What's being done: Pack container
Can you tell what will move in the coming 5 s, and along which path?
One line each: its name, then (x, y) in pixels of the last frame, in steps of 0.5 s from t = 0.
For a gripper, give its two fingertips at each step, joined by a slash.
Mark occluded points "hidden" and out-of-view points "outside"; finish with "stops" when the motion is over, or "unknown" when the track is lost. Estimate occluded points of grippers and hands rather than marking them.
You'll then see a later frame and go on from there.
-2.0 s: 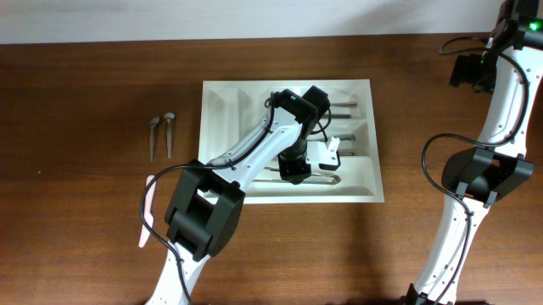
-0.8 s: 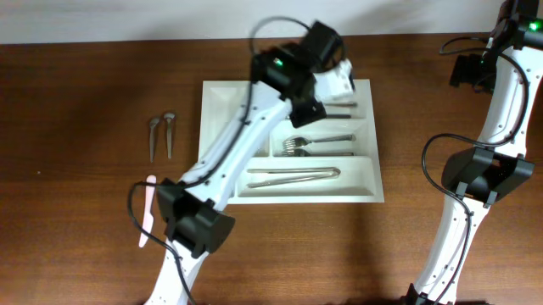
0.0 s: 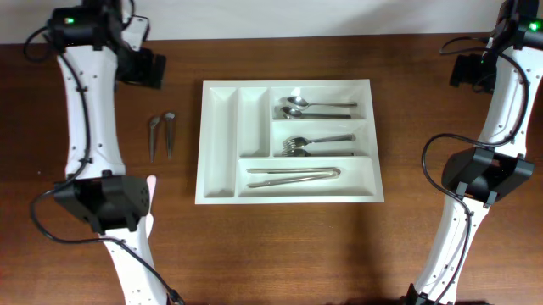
robot's left gripper: (117, 74)/(161, 80) (141, 100)/(178, 98) (147, 116)/(183, 113) (165, 122)/(201, 121) (160, 122)/(196, 119) (160, 129)/(195, 126) (161, 131)/(196, 128) stops

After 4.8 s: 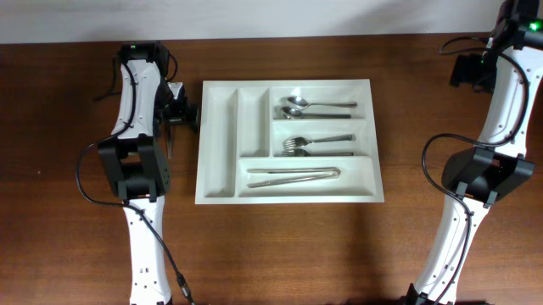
small metal teaspoon: (169, 134) (171, 134) (173, 134) (175, 133) (175, 130) (183, 106) (203, 103) (221, 107) (222, 116) (221, 128) (224, 131)
robot's left gripper: (163, 135)/(197, 132) (169, 135)/(191, 132) (174, 134)/(186, 133) (180, 134)/(181, 134) (180, 133)/(180, 133) (184, 104)/(184, 104) (228, 102)/(228, 102) (226, 105)/(226, 105) (224, 116)/(224, 116) (222, 127)/(224, 127) (216, 127)/(228, 126)

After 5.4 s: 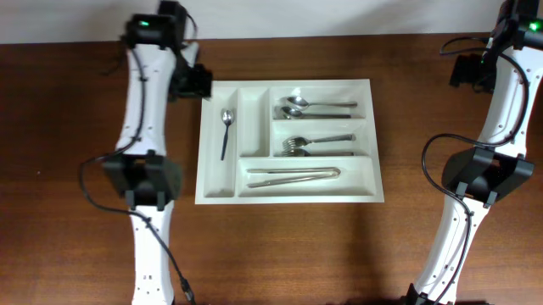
small metal teaspoon: hidden (153, 137) (153, 137) (153, 137) (153, 137) (153, 137) (152, 137) (152, 137) (151, 126) (169, 115) (202, 114)
robot's left gripper: (171, 97)/(206, 96) (136, 109)/(176, 104) (121, 141)/(159, 132) (128, 139)/(165, 134) (131, 136)/(167, 132) (133, 146)/(169, 139) (141, 144)/(160, 140) (150, 142)/(151, 142) (155, 142)/(155, 142) (164, 102)/(164, 102) (209, 110)/(209, 110)

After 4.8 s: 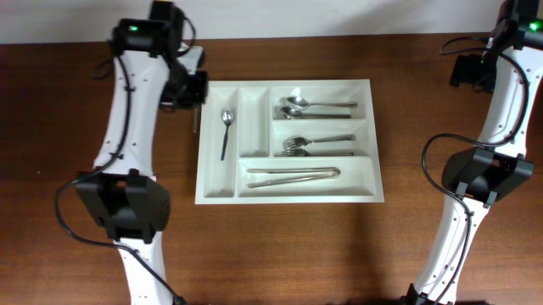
small metal teaspoon: (196, 108) (210, 124) (221, 147) stops
robot's left gripper: (200, 108)/(200, 108) (213, 126)/(214, 126) (214, 133)/(222, 132) (189, 111)/(217, 111) (159, 118)/(191, 117) (125, 165)/(171, 159) (118, 209)/(161, 196) (112, 194)/(153, 185) (126, 206)/(163, 200) stops

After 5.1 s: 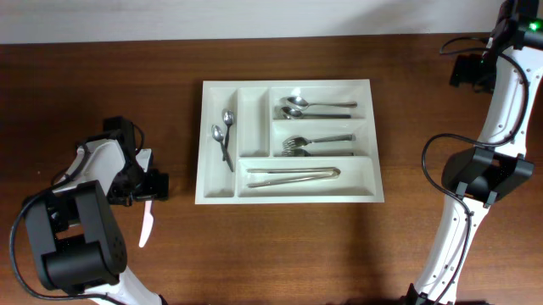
pink plastic knife: (148, 212) (148, 212) (148, 212) (148, 212) (148, 212) (148, 212) (148, 212) (148, 213) (148, 213) (155, 191) (171, 133)
robot's left gripper: (128, 204)/(164, 201) (129, 205)/(165, 201) (129, 204)/(165, 201) (131, 204)/(167, 200) (131, 204)/(167, 200) (131, 204)/(167, 201) (135, 204)/(166, 201) (143, 204)/(161, 202) (149, 204)/(154, 203) (141, 192)/(146, 191) (171, 123)/(176, 124)

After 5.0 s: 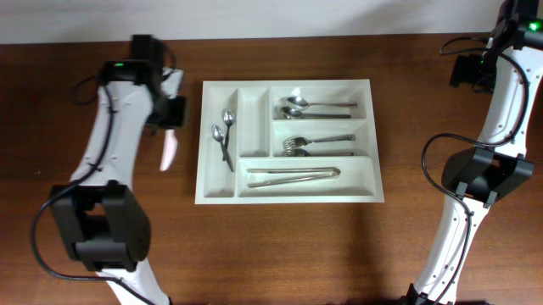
pink plastic knife: (171, 133) (252, 109) (265, 121) (262, 124) (260, 123) (259, 126) stops
robot's left gripper: (171, 123)/(176, 124) (254, 100)/(258, 101) (262, 112)/(267, 113) (260, 113)/(264, 113) (242, 103)/(246, 103) (244, 104)/(248, 104) (240, 106)/(251, 106) (226, 83)/(264, 85) (168, 69)/(216, 73) (100, 113)/(156, 109) (75, 179)/(138, 163)

